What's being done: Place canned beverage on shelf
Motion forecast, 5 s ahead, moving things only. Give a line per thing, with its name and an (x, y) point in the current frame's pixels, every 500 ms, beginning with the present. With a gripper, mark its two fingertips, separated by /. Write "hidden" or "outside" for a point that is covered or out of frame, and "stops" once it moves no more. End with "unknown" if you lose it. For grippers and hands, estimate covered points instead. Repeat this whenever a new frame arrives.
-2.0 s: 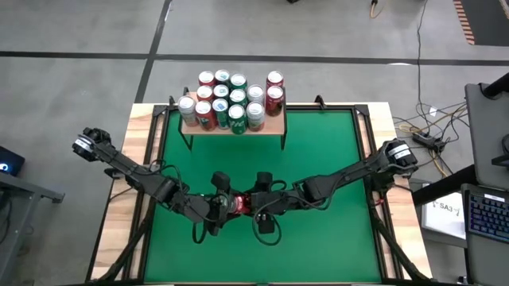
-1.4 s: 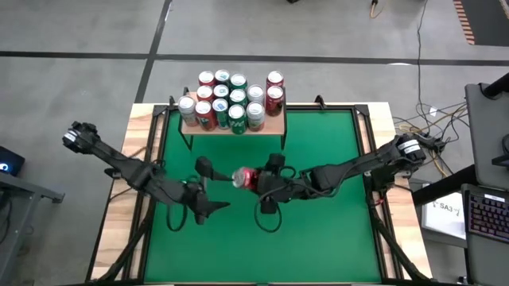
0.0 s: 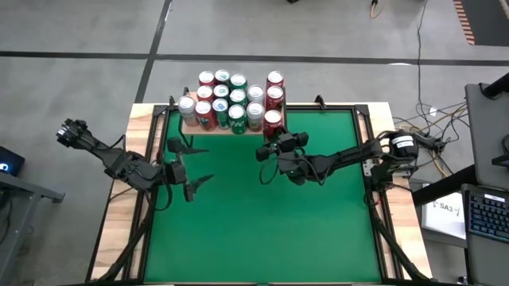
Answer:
robot's left gripper: (209, 151)/(214, 174) (201, 145)/(206, 168) (200, 146)/(205, 168) (202, 152)/(206, 174) (202, 151)/(207, 174) (203, 151)/(207, 174) (203, 152)/(207, 174) (203, 152)/(207, 174) (203, 152)/(207, 174) (203, 152)/(207, 175) (213, 162)/(216, 183)
robot's right gripper: (264, 131)/(279, 126) (266, 126)/(280, 123) (267, 123)/(282, 120) (268, 121)/(283, 118) (268, 119)/(286, 116) (268, 119)/(286, 116) (268, 119)/(286, 115) (266, 117)/(284, 113) (265, 118)/(284, 113) (264, 124)/(283, 118) (261, 140)/(275, 130)

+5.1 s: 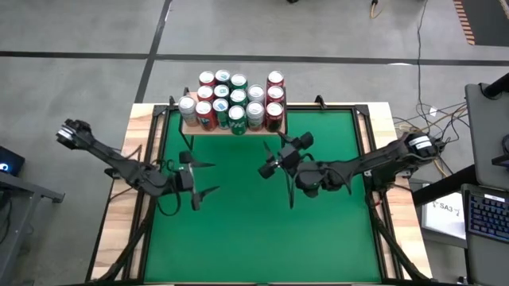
robot's left gripper: (216, 165)/(219, 185) (232, 164)/(233, 168) (240, 145)/(240, 145) (243, 138)/(243, 138) (243, 134)/(243, 134) (243, 132)/(243, 132) (244, 131)/(244, 131) (233, 155)/(233, 155) (188, 190)/(188, 190) (187, 176)/(187, 176) (185, 165)/(185, 165)
robot's right gripper: (263, 139)/(275, 130) (271, 133)/(271, 133) (274, 134)/(274, 134) (274, 133)/(274, 133) (274, 134)/(274, 134) (274, 134)/(274, 134) (274, 134)/(274, 134) (271, 130)/(271, 130) (275, 152)/(275, 152) (291, 160)/(291, 160) (302, 160)/(302, 160)

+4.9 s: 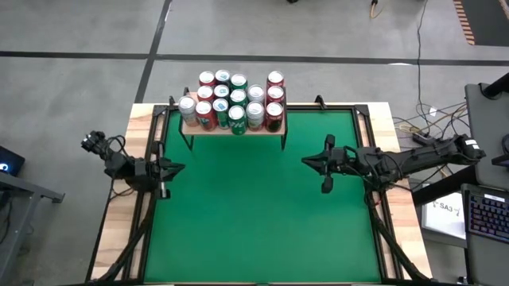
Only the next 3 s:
robot's right gripper: (300, 160)/(300, 160) (317, 162)/(317, 162) (321, 159)/(321, 159) stops

